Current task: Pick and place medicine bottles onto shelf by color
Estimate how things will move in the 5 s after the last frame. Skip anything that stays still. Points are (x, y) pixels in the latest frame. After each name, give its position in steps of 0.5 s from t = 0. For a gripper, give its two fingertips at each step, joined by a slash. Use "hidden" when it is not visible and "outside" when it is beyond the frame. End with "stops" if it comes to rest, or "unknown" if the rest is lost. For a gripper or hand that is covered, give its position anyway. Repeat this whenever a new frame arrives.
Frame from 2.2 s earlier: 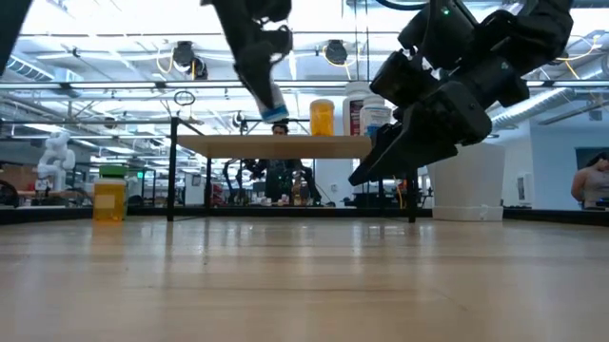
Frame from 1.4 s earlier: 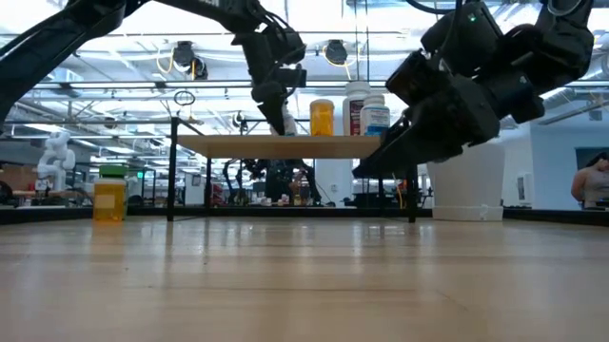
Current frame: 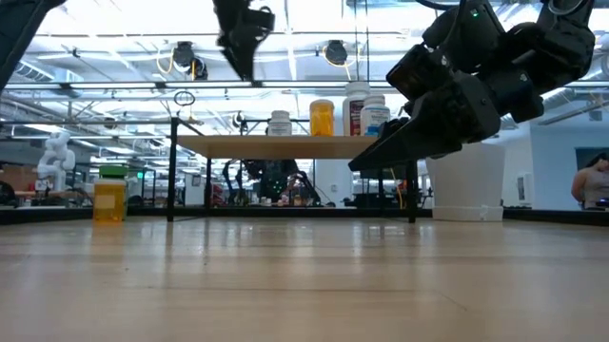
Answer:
green bottle: (112, 192) (112, 192) (112, 192) (112, 192) (112, 189) (120, 162) (172, 94) (254, 88) (276, 111) (276, 117) (277, 117)
robot's left gripper: (246, 81)/(253, 83) (173, 66)/(187, 66) (110, 107)/(133, 114) (107, 156)/(133, 163) (103, 179)/(126, 184) (106, 155)/(125, 160) (160, 77)/(177, 75) (250, 76)/(264, 73) (277, 102)/(292, 99) (272, 111)/(286, 108) (273, 106)/(294, 102)
robot's right gripper: (365, 159)/(349, 168) (374, 163)/(353, 171) (358, 130)/(339, 142) (362, 140)/(342, 150) (360, 142)/(342, 151) (360, 144)/(342, 153) (365, 152)/(346, 161) (364, 152)/(346, 161) (368, 160)/(350, 168) stops

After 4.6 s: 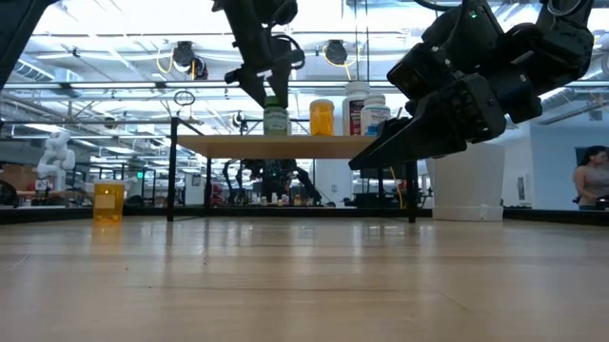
orange pill bottle: (108, 201) (108, 201) (108, 201) (108, 201) (108, 201) (108, 201) (109, 201) (109, 201) (110, 201) (107, 201) (117, 182)
robot's left gripper: (271, 112)/(287, 109) (274, 98)/(294, 93) (230, 43)/(248, 42) (132, 81)/(136, 83) (99, 141)/(115, 149) (95, 177)/(124, 182) (103, 178)/(126, 181) (98, 190)/(120, 192) (105, 191)/(127, 191) (97, 201)/(117, 204) (99, 201)/(117, 203)
robot's right gripper: (368, 159)/(350, 168) (368, 159)/(349, 166) (362, 158)/(345, 162) (354, 141)/(338, 148) (346, 126)/(332, 135) (346, 129)/(332, 137) (342, 129)/(331, 136) (342, 128)/(331, 135) (344, 138)/(334, 144) (349, 151)/(338, 154) (349, 151)/(338, 154)

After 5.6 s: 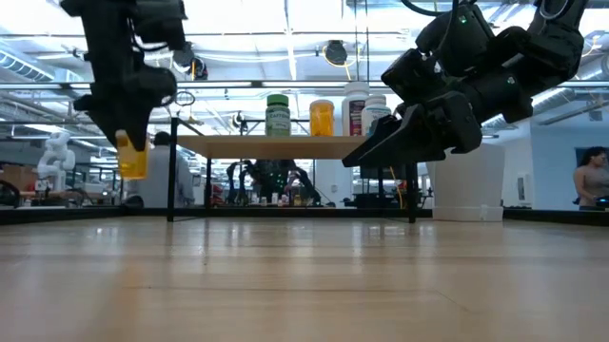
orange pill bottle: (132, 154) (182, 128) (261, 103) (267, 119) stops
small white bottle with red label: hidden hidden hidden hidden hidden hidden hidden hidden (17, 158) (140, 121) (236, 108)
robot's left gripper: (127, 156)/(142, 154) (174, 133)/(187, 127) (259, 106)/(272, 100) (260, 125)/(277, 120) (221, 81)/(237, 74) (50, 24)/outside outside outside outside (190, 107)/(193, 102) (231, 108)/(237, 107)
robot's right gripper: (356, 164)/(343, 165) (356, 163)/(343, 165) (362, 172)/(348, 173) (363, 175)/(349, 176) (363, 175)/(349, 176) (348, 147)/(335, 148) (340, 123)/(330, 132) (332, 94)/(324, 105) (332, 94)/(324, 107) (351, 155)/(344, 163) (373, 166)/(363, 173)

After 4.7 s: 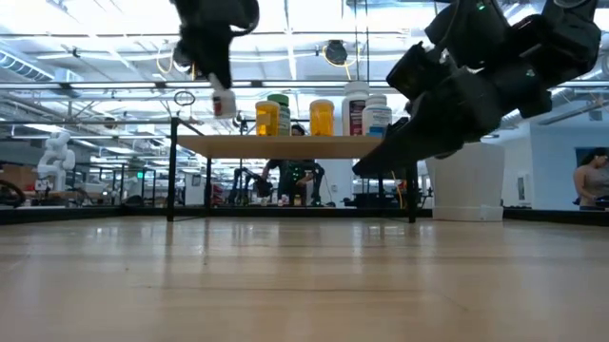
small white bottle with red label: (223, 97) (240, 119) (242, 127) stops
robot's left gripper: (221, 93)/(227, 91) (235, 121)/(242, 121) (228, 106)/(242, 103) (199, 19)/(202, 1) (155, 40)/(151, 33) (164, 69)/(164, 68) (167, 96)/(167, 96) (165, 117)/(164, 116) stops
robot's right gripper: (364, 164)/(353, 174) (373, 155)/(363, 164) (388, 64)/(375, 86) outside outside (508, 15)/(506, 16) (490, 72)/(490, 72) (484, 81)/(484, 81) stops

